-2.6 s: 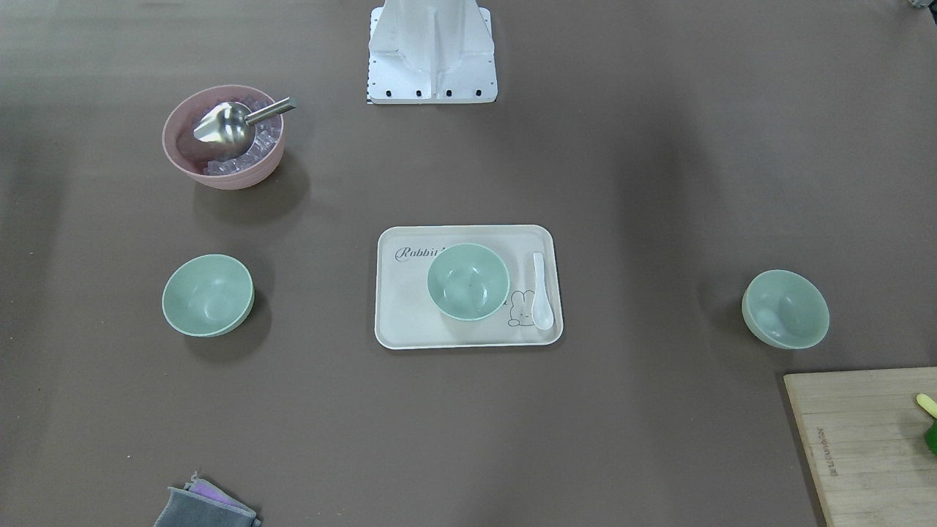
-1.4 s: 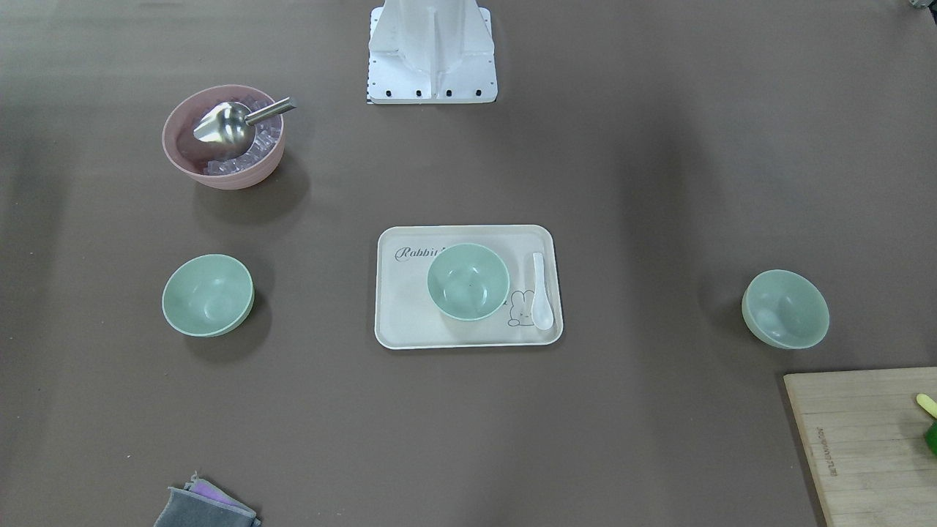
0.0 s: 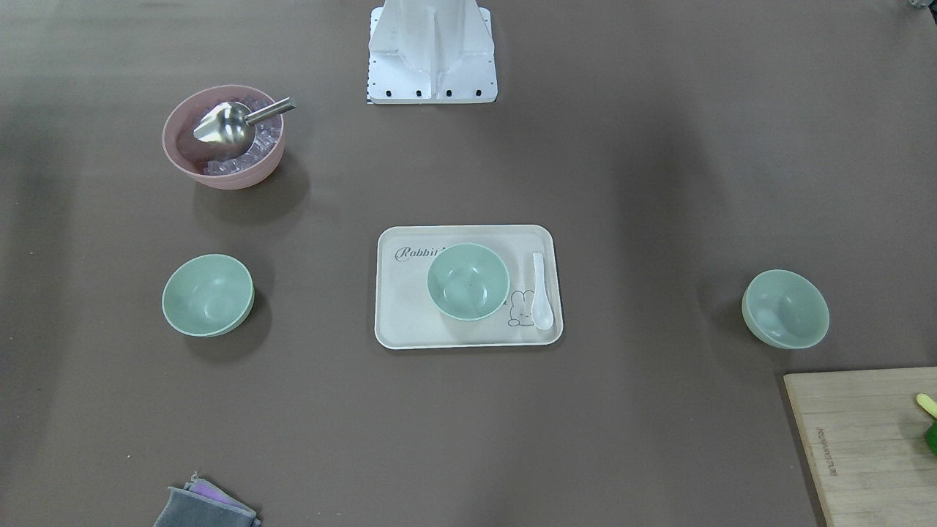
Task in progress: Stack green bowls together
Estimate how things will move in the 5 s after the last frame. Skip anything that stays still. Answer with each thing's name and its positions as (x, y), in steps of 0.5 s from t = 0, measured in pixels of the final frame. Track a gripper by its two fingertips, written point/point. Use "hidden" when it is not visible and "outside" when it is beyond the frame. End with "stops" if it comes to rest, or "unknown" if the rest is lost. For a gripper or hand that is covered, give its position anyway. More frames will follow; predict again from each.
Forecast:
green bowl: (785, 309) (785, 309) (785, 309) (785, 309) (785, 309) (785, 309) (785, 309) (781, 309) (769, 313) (753, 323) (736, 332)
robot's left gripper: outside outside outside/(901, 261) (897, 286)/(845, 283) (861, 290)/(813, 287) (851, 307)/(803, 304) (841, 317)/(797, 315) (825, 318)/(798, 315) (812, 315)/(810, 315) (808, 322)/(806, 322) (768, 330)/(766, 331)
robot's right gripper: outside outside (2, 265)/outside (69, 277)/(6, 290) (109, 288)/(47, 295) (114, 290)/(52, 297) (115, 291)/(52, 297) (115, 290)/(52, 296) (116, 290)/(54, 295) (130, 295)/(67, 302) (175, 302)/(116, 310)

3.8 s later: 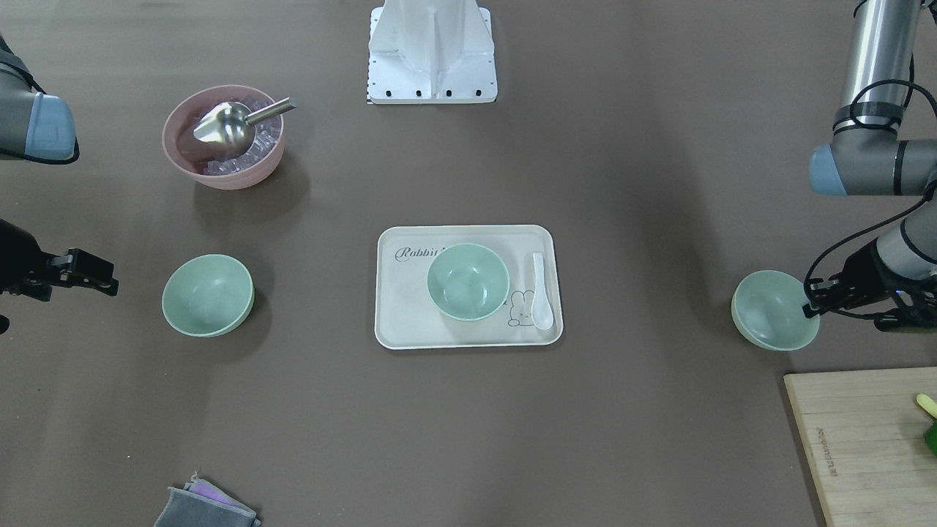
green bowl: (775, 310) (758, 320) (741, 329) (725, 338) (714, 336) (703, 333) (637, 327) (556, 320) (503, 295) (484, 282) (474, 274)
green bowl: (208, 296) (208, 296) (208, 296) (208, 296) (207, 294) (207, 293) (212, 297) (219, 302) (228, 304) (233, 305) (237, 306)
robot's left gripper: (807, 314)/(805, 314) (813, 318)/(811, 318) (781, 329)/(779, 330) (756, 332)/(754, 332) (754, 331)/(752, 332) (742, 328)/(740, 328) (674, 325)/(672, 325) (594, 315)/(592, 315) (539, 287)/(536, 288) (520, 273)/(518, 273) (506, 264)/(504, 264)
robot's right gripper: (115, 290)/(53, 295) (121, 291)/(59, 297) (160, 301)/(100, 308) (192, 304)/(138, 312) (183, 307)/(172, 309) (175, 302)/(173, 303) (167, 305)/(164, 305) (183, 309)/(180, 309) (193, 310)/(191, 310) (198, 310)/(196, 311) (203, 312)/(201, 312)

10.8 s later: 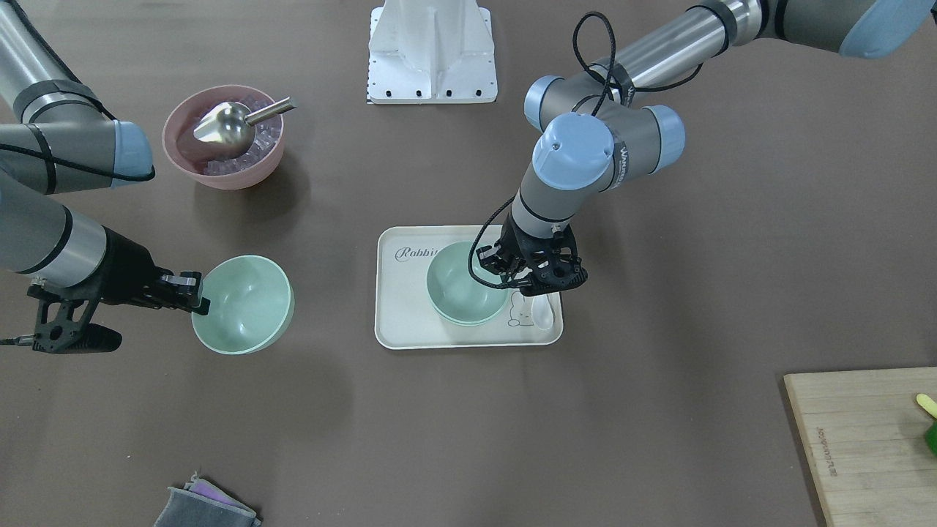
green bowl: (243, 305) (243, 305) (247, 304) (297, 296) (347, 288) (397, 280) (452, 271) (459, 271) (464, 271) stops
robot's left gripper: (505, 276)/(503, 276) (509, 276)/(498, 278) (530, 274)/(484, 280) (557, 278)/(505, 284) (610, 283)/(558, 287) (683, 280)/(630, 281) (701, 278)/(648, 278) stops
robot's right gripper: (207, 310)/(205, 310) (207, 310)/(205, 310) (209, 310)/(207, 310) (227, 308)/(225, 308) (279, 306)/(276, 306) (359, 289)/(356, 289) (412, 280)/(410, 280) (430, 280)/(427, 280) stops

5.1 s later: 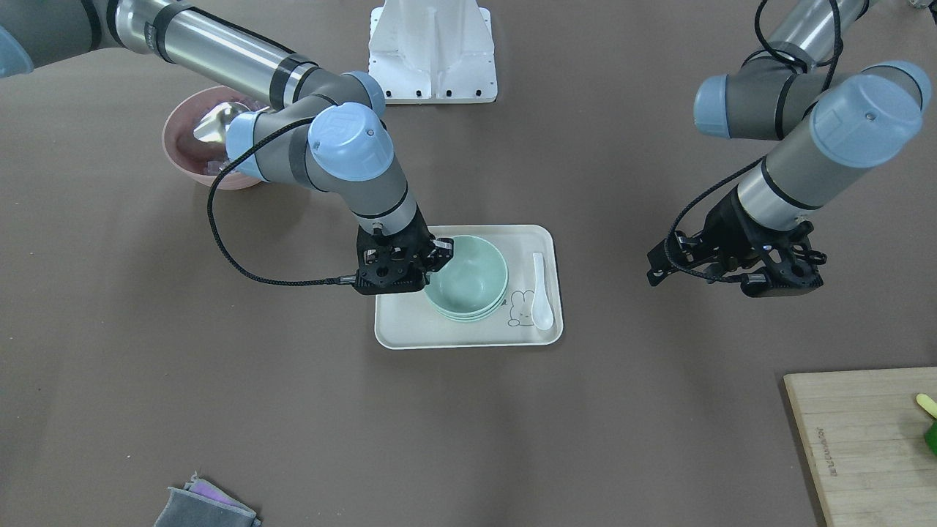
robot's left gripper: (703, 279)/(651, 280) (703, 280)/(651, 281) (704, 281)/(652, 283) (704, 281)/(652, 283) (705, 282)/(653, 284) (727, 289)/(672, 289) (810, 298)/(751, 295) outside/(924, 274) outside outside outside
robot's right gripper: (427, 283)/(425, 283) (427, 285)/(425, 285) (430, 286)/(427, 287) (438, 286)/(418, 287) (445, 286)/(391, 291) (388, 302)/(329, 306) (264, 312)/(199, 324) (89, 309)/(17, 330) outside outside outside

